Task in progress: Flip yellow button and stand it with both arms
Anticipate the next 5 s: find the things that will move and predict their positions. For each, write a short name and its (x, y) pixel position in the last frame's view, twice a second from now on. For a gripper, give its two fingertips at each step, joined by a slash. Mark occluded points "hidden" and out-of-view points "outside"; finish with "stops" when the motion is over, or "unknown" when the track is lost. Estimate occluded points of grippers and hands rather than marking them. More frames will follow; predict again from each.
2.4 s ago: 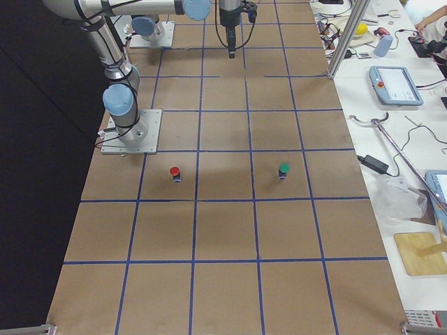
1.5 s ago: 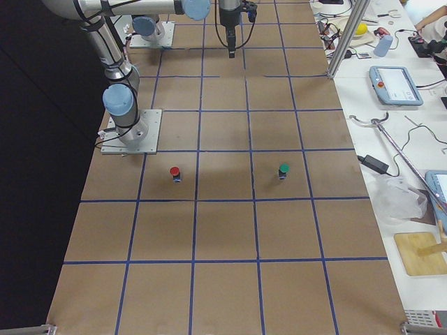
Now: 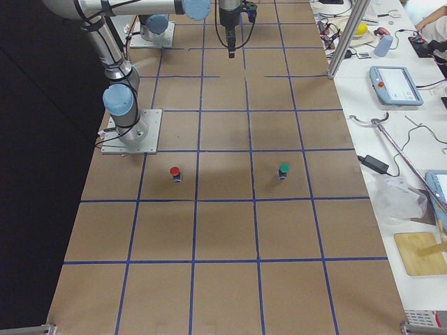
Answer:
robot's left gripper: outside outside (225, 2)/(227, 9) (222, 7)/(224, 14) (221, 9)/(222, 15) (221, 12)/(222, 15) (227, 7)/(228, 10) (240, 10)/(243, 10) (245, 14)/(250, 11) (247, 8)/(254, 3) (246, 4)/outside
robot's right gripper: (230, 45)/(232, 58) (231, 45)/(232, 58) (231, 46)/(232, 58) (231, 46)/(232, 58) (231, 46)/(232, 58) (231, 46)/(232, 58) (231, 46)/(232, 58) (231, 46)/(232, 59) (235, 48)/(234, 62) (240, 38)/(235, 57) (247, 16)/(237, 38)

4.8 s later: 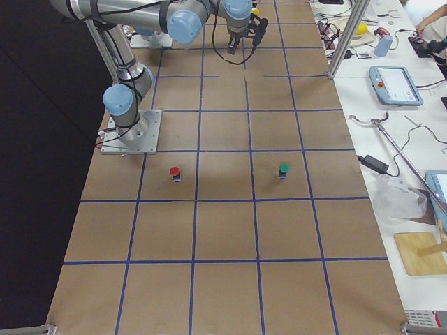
robot's left gripper: (246, 6)/(253, 1) (246, 5)/outside (244, 6)/(253, 0) (243, 6)/(251, 0) (243, 4)/outside (244, 3)/outside (243, 4)/outside (241, 2)/outside (243, 5)/outside (245, 2)/(256, 4) outside
robot's right gripper: (242, 28)/(234, 50) (252, 7)/(240, 28) (259, 7)/(246, 26) (258, 6)/(246, 23) (258, 6)/(248, 21) (254, 3)/(249, 11) (254, 2)/(249, 11) (256, 7)/(251, 16) (256, 41)/(252, 50) (247, 82)/(244, 90) (240, 115)/(238, 123)

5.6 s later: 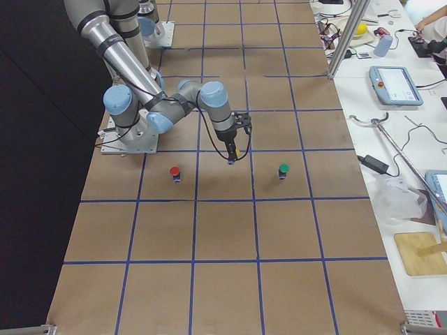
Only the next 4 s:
yellow push button: (234, 156) (231, 171) (230, 172) stops
robot's right gripper: (233, 154)/(235, 161) (229, 168)/(232, 175) (229, 167)/(231, 175) (228, 166)/(230, 174) (224, 156)/(229, 173) (228, 132)/(233, 151) (239, 90)/(242, 110) (246, 57)/(246, 74) (252, 47)/(253, 61)

